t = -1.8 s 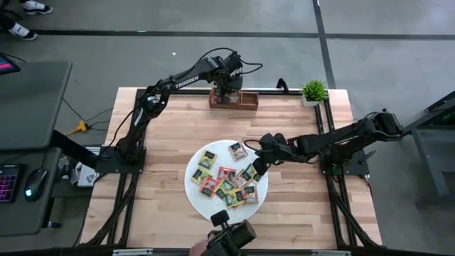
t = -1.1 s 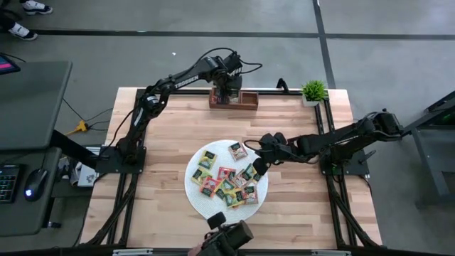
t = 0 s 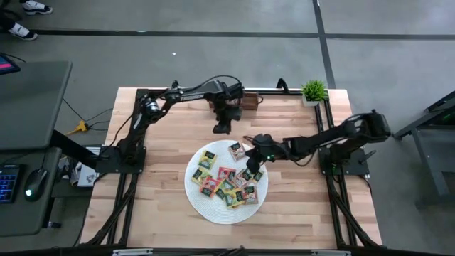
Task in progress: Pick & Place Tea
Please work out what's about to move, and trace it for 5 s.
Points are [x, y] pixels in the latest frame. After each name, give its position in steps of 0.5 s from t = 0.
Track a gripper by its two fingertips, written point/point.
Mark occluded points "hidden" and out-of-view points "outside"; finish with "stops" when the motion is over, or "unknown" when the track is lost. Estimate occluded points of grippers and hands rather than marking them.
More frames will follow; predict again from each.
robot's left gripper: [230, 131]/[229, 134] [227, 133]/[226, 136] [231, 141]/[230, 145] [230, 140]/[229, 144] [228, 139]/[228, 143] [230, 140]/[230, 143] [230, 144]/[232, 150] [231, 149]/[232, 154] [233, 148]/[234, 154] [233, 148]/[234, 152] [234, 150]/[234, 150]

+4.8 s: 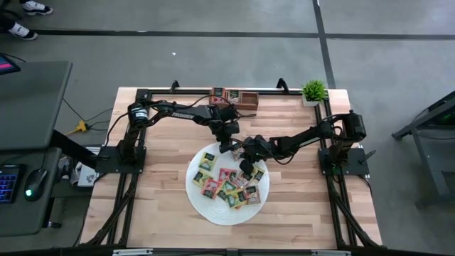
pale pink tea bag: [239, 152] [239, 151] [238, 151] hidden hidden [233, 95] stops
robot's left gripper: [233, 149]/[234, 150] [234, 150]/[234, 150] [233, 150]/[233, 150] [233, 137]/[233, 137] [229, 108]/[229, 108] [228, 94]/[228, 94] [231, 88]/[231, 88] [229, 91]/[229, 91] [229, 90]/[229, 90] [229, 90]/[229, 90] [229, 94]/[229, 94]
robot's right gripper: [240, 156]/[240, 156] [240, 156]/[240, 156] [242, 150]/[242, 150] [260, 146]/[260, 146] [265, 150]/[265, 150] [263, 149]/[263, 149] stops

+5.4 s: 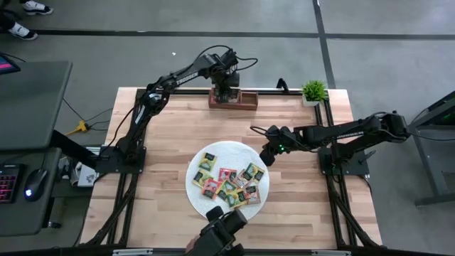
robot's left gripper: [229, 92]/[229, 94] [228, 90]/[228, 96] [229, 96]/[228, 101] [247, 114]/[245, 119] [248, 115]/[246, 121] [234, 103]/[234, 110] [219, 128]/[220, 135] [203, 157]/[204, 163] [200, 164]/[200, 168] [202, 164]/[202, 164] [203, 167]/[203, 167]
robot's right gripper: [262, 147]/[262, 147] [262, 147]/[262, 147] [265, 151]/[265, 151] [264, 153]/[264, 153] [265, 157]/[265, 157] [268, 159]/[268, 159] [267, 154]/[267, 154] [258, 146]/[258, 146] [235, 146]/[235, 146] [229, 146]/[229, 146] [229, 146]/[229, 146]

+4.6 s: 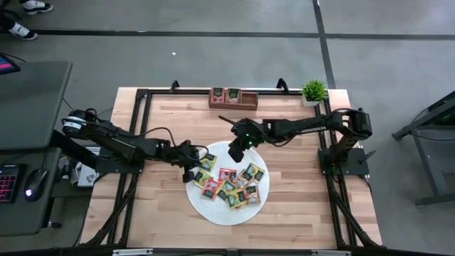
robot's right gripper: [229, 146]/[229, 146] [228, 146]/[228, 146] [220, 158]/[223, 156] [216, 157]/[222, 155] [217, 159]/[221, 157] [217, 159]/[222, 157] [218, 158]/[221, 157] [218, 158]/[220, 157] [219, 157]/[219, 157] [220, 157]/[220, 157] [220, 151]/[220, 151]

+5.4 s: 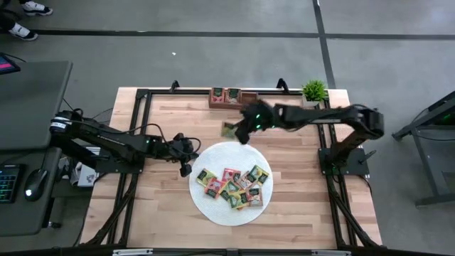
yellow-green tea bag: [228, 130] [244, 106] [248, 99] stops
robot's left gripper: [199, 156]/[199, 156] [199, 156]/[199, 156] [199, 157]/[199, 157] [199, 156]/[199, 156] [199, 156]/[199, 156] [199, 156]/[199, 156] [199, 156]/[199, 156] [199, 156]/[199, 156] [199, 159]/[199, 159] [199, 159]/[199, 159] [195, 165]/[195, 165]
robot's right gripper: [234, 126]/[234, 126] [250, 104]/[250, 104] [252, 94]/[252, 94] [254, 88]/[254, 88] [253, 90]/[253, 90] [254, 88]/[254, 88] [255, 88]/[255, 87] [254, 85]/[257, 81] [250, 103]/[251, 100] [240, 128]/[240, 128] [219, 164]/[219, 164]

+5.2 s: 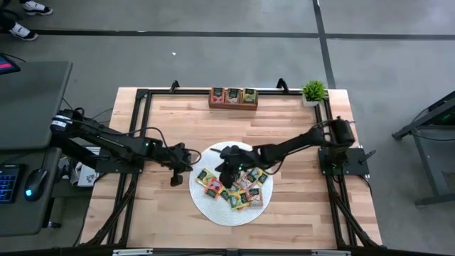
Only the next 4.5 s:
robot's right gripper: [215, 170]/[215, 170] [207, 180]/[207, 180] [213, 178]/[213, 178] [213, 175]/[213, 175] stops

